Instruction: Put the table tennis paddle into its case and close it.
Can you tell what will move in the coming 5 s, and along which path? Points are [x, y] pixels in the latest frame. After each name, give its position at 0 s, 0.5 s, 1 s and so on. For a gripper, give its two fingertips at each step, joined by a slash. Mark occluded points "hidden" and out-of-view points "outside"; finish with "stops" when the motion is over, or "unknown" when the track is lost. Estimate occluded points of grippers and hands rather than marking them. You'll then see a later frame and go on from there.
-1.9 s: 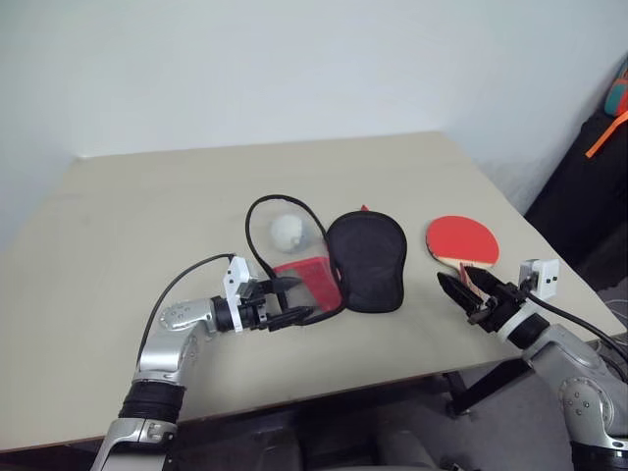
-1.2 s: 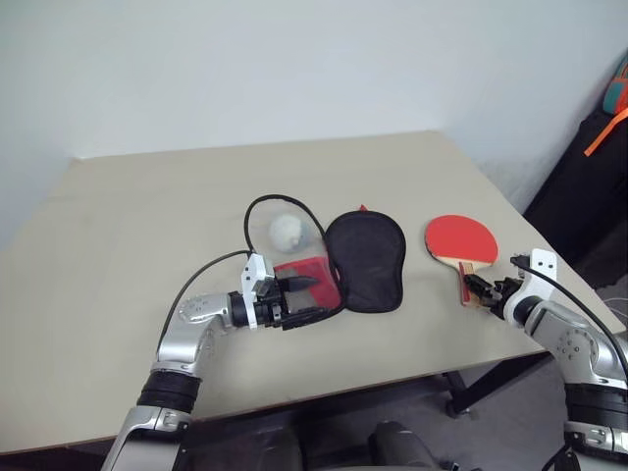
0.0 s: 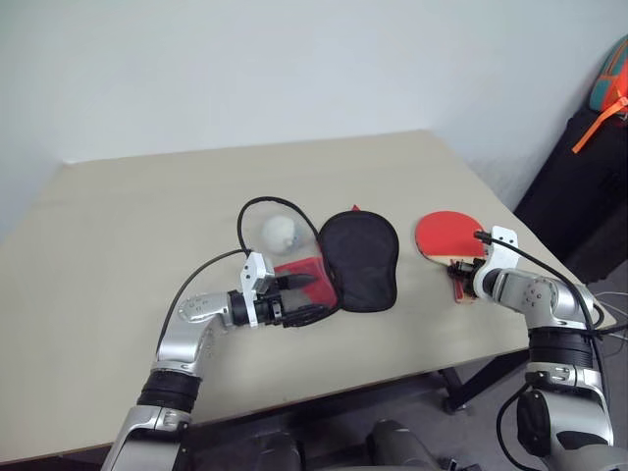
red table tennis paddle: [452, 246] [412, 221] [378, 237] [368, 242] [363, 243] stops
left gripper: [316, 279]/[329, 309] [320, 278]/[333, 308] [324, 280]/[336, 310] [325, 282]/[336, 312] [325, 283]/[336, 313] [325, 283]/[337, 313] [325, 282]/[337, 312] [326, 282]/[337, 311] [316, 276]/[328, 305] [290, 273]/[302, 302] [264, 271]/[275, 299]
right gripper: [448, 268]/[461, 264] [410, 246]/[423, 242] [378, 259]/[390, 256] [366, 266]/[379, 262] [362, 267]/[375, 263] [359, 268]/[372, 264] [353, 270]/[373, 264] [346, 271]/[374, 265] [351, 268]/[386, 264] [377, 260]/[413, 258] [403, 252]/[439, 252]

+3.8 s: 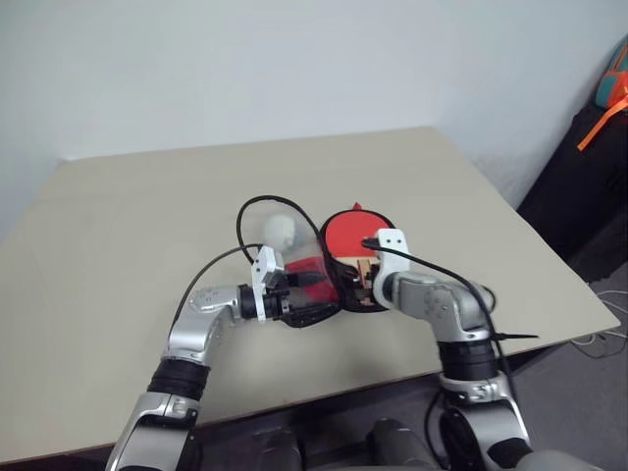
red table tennis paddle: [358, 245] [360, 245] [361, 245] [363, 244] [369, 244] [366, 245] [370, 248] [369, 247] [363, 247] [360, 270] [370, 294]
red and black paddle case: [320, 260] [321, 259] [322, 259] [327, 257] [351, 250] [366, 256] [369, 258] [370, 257] [365, 256] [361, 281] [373, 306]
blue and white plush keychain: [282, 234] [282, 233] [283, 232] [285, 231] [290, 231] [289, 232] [295, 234] [294, 234] [290, 235] [294, 239] [303, 255]
left gripper: [327, 277]/[339, 306] [300, 274]/[312, 303] [274, 272]/[286, 300] [266, 267]/[278, 293] [339, 244]/[355, 270] [335, 268]/[347, 286] [356, 289]/[361, 293] [384, 287]/[387, 292] [366, 294]/[370, 298] [353, 324]/[356, 328] [364, 360]/[367, 366]
right gripper: [341, 271]/[376, 266] [366, 263]/[402, 260] [392, 255]/[428, 254] [416, 249]/[452, 249] [434, 244]/[470, 247] [463, 245]/[498, 251] [457, 249]/[493, 255] [462, 255]/[496, 261] [461, 258]/[496, 264] [460, 259]/[494, 265] [465, 268]/[499, 275]

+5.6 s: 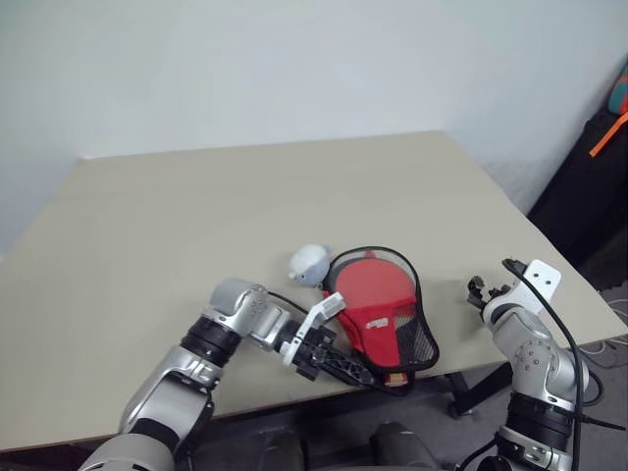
left gripper: [372, 377]/[374, 384] [371, 378]/[373, 384] [364, 351]/[370, 375] [344, 348]/[345, 389] [356, 293]/[355, 328] [379, 278]/[386, 312] [372, 286]/[375, 319] [341, 260]/[349, 288] [312, 235]/[329, 253] [306, 254]/[318, 267] [314, 272]/[324, 287]
right gripper: [475, 280]/[509, 287] [472, 277]/[506, 284] [478, 267]/[512, 276] [461, 250]/[501, 255] [468, 240]/[508, 247] [457, 242]/[498, 245] [425, 239]/[461, 244] [393, 253]/[426, 253] [366, 274]/[399, 267] [357, 285]/[389, 275] [357, 289]/[389, 278]

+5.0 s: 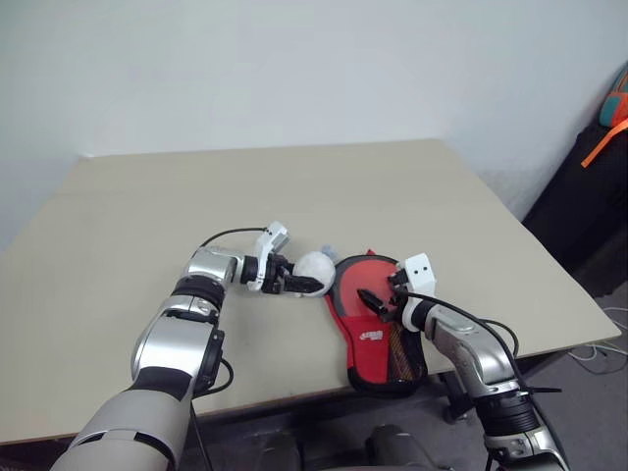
red table tennis paddle: [378, 307] [378, 309] [378, 309] [380, 308] [384, 308] [392, 311] stops
red and black paddle case: [377, 323] [378, 325] [378, 325] [380, 324] [384, 324] [392, 327] stops
blue and white plush keychain: [314, 272] [319, 272] [328, 261] [341, 245] [369, 236] [402, 251] [420, 272] [399, 263] [390, 258] stops
left gripper: [314, 272]/[324, 287] [316, 268]/[325, 278] [325, 259]/[334, 266] [337, 241]/[348, 250] [365, 235]/[375, 242] [397, 251]/[407, 259] [422, 264]/[430, 283] [418, 263]/[426, 284] [402, 242]/[410, 257] [373, 265]/[377, 284] [392, 296]/[398, 320]
right gripper: [357, 289]/[389, 278] [358, 295]/[389, 283] [359, 295]/[390, 284] [362, 297]/[391, 286] [365, 297]/[395, 287] [375, 299]/[406, 290] [381, 302]/[414, 294] [379, 304]/[412, 295] [383, 305]/[416, 296] [398, 291]/[430, 283] [406, 251]/[440, 244]

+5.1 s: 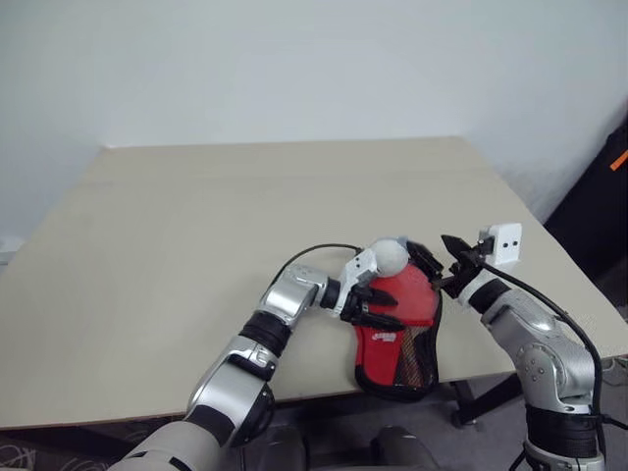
red table tennis paddle: [394, 311] [394, 310] [391, 308] [392, 308] [400, 310] [409, 311] [412, 313] [413, 315] [414, 316] stops
red and black paddle case: [395, 327] [394, 325] [391, 324] [392, 324] [399, 325] [407, 326] [410, 327] [412, 330] [413, 331] [420, 334] [417, 335]
blue and white plush keychain: [389, 257] [386, 257] [383, 259] [396, 262] [442, 278] [487, 294] [504, 333] [496, 394] [481, 457] [504, 373] [492, 339]
left gripper: [398, 302]/[405, 327] [396, 296]/[404, 323] [396, 288]/[405, 316] [396, 283]/[404, 311] [396, 282]/[405, 310] [396, 281]/[406, 308] [398, 282]/[408, 310] [402, 285]/[412, 311] [403, 286]/[414, 312] [409, 288]/[420, 316] [407, 289]/[418, 317]
right gripper: [407, 241]/[442, 235] [384, 244]/[415, 241] [380, 256]/[400, 256] [397, 263]/[405, 261] [447, 281]/[455, 277] [498, 298]/[506, 292] [515, 342]/[522, 339] [502, 412]/[510, 407] [496, 469]/[504, 468] [517, 379]/[526, 373] [490, 339]/[507, 336]

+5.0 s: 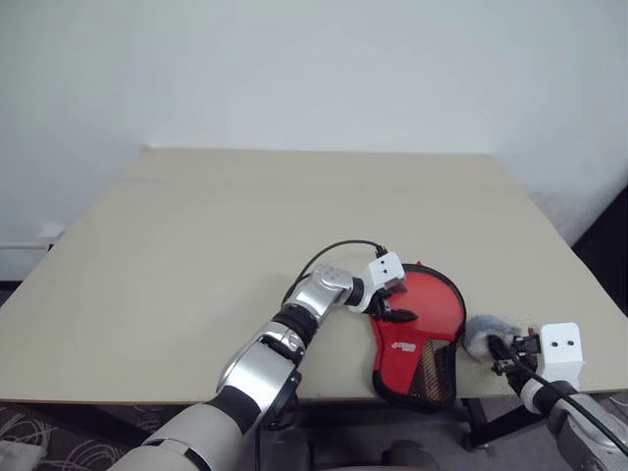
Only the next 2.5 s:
blue and white plush keychain: [492, 339] [489, 359] [494, 375] [496, 393] stops
left gripper: [407, 289]/[418, 317] [405, 288]/[416, 315] [402, 286]/[413, 313] [397, 284]/[408, 309] [378, 272]/[388, 295] [355, 257]/[364, 279]
right gripper: [490, 339]/[507, 336] [479, 372]/[518, 357] [498, 361]/[540, 347] [520, 320]/[568, 310] [543, 282]/[593, 278] [537, 269]/[581, 268]

